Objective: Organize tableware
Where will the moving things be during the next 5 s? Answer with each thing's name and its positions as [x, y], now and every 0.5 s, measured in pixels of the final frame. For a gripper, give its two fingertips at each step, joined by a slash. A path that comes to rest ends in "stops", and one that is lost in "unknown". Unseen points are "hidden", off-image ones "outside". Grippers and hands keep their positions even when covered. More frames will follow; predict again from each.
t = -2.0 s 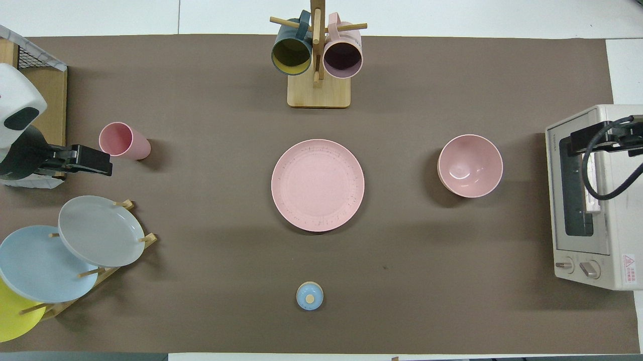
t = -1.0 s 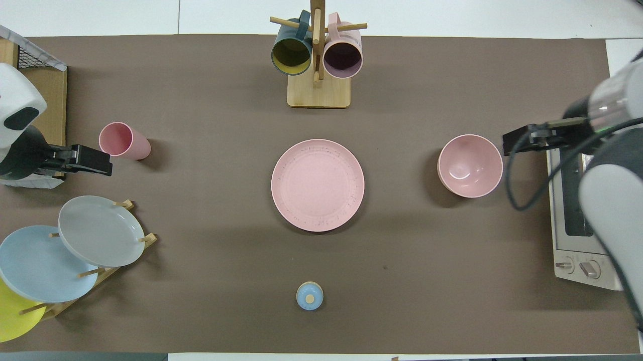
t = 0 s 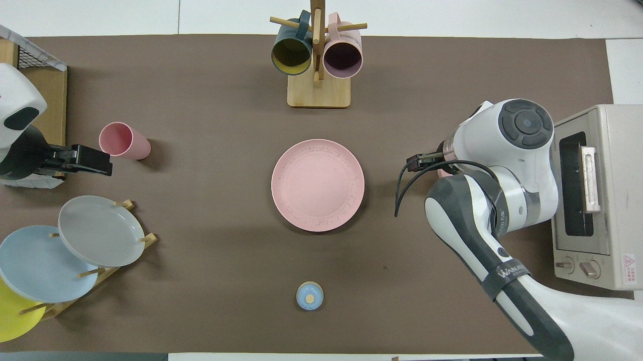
pink bowl: [470, 165] [470, 165] [473, 165] [352, 177] [319, 181] stops
pink cup: [125, 141] [125, 141] [125, 141] [125, 141] [125, 141] [125, 141] [125, 141] [125, 141] [124, 141] [149, 133] [233, 148]
robot's left gripper: [106, 168]/[52, 168] [106, 168]/[52, 168] [106, 167]/[52, 167] [120, 147]/[72, 149] [140, 136]/[98, 139] [146, 140]/[108, 143] [147, 138]/[109, 142] [146, 140]/[122, 142] [136, 140]/[134, 140] [160, 125]/[158, 126] [269, 142]/[267, 143]
robot's right gripper: [452, 167]/[417, 172] [451, 172]/[432, 177] [433, 171]/[432, 171] [297, 188]/[295, 188] [290, 176]/[288, 176] [296, 185]/[295, 185] [294, 184]/[292, 185] [296, 180]/[284, 181] [382, 137]/[361, 139] [546, 132]/[492, 136] [567, 156]/[515, 159]

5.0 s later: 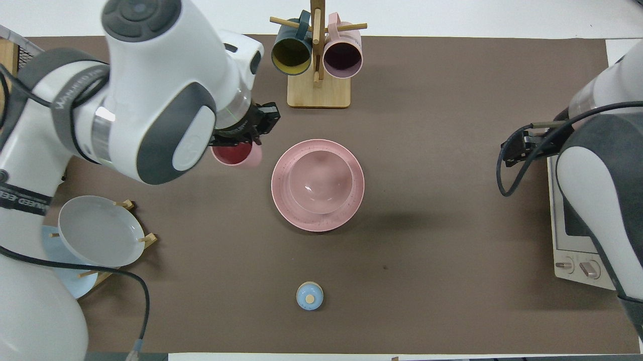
pink cup: [236, 148] [307, 167] hidden hidden hidden [321, 178] stops
robot's left gripper: [272, 143]/[270, 144] [324, 158]/[322, 159] [330, 166]/[329, 167] [332, 170]/[330, 171] [333, 168]/[326, 172] [343, 156]/[311, 176] [297, 130]/[258, 155] [182, 119]/[133, 136] [112, 152]/[61, 158] [105, 157]/[54, 162] [96, 162]/[42, 168]
robot's right gripper: [568, 156]/[517, 159] [593, 152]/[541, 159] [594, 155]/[542, 163] [601, 157]/[549, 164] [603, 157]/[552, 164] [613, 157]/[560, 162] [602, 156]/[551, 160] [604, 152]/[552, 157] [608, 156]/[557, 162] [617, 158]/[565, 163] [620, 158]/[568, 163]

